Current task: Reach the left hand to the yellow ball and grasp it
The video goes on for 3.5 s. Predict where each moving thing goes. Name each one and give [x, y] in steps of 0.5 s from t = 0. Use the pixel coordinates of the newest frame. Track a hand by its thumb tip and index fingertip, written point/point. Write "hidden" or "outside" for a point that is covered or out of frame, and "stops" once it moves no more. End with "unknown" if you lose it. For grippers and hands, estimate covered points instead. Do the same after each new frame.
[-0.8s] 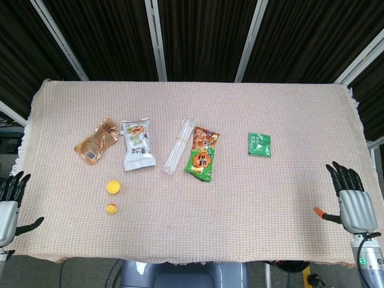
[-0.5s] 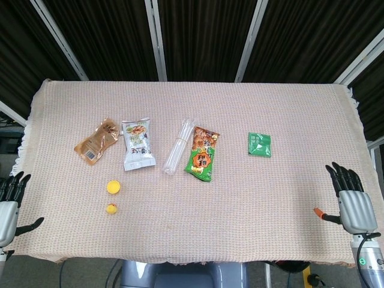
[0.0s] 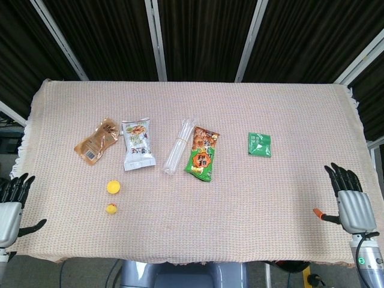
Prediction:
small yellow ball: [111, 209] [111, 209] [111, 209] [111, 209] [111, 208] [111, 199] [111, 188] [110, 186]
left robot hand: [46, 220]/[34, 176] [66, 221]/[65, 196] [100, 221]/[102, 200] [109, 217]/[110, 200] [110, 214]/[111, 202] [112, 204]/[112, 193] [111, 193]/[111, 182] [110, 191]/[110, 180]

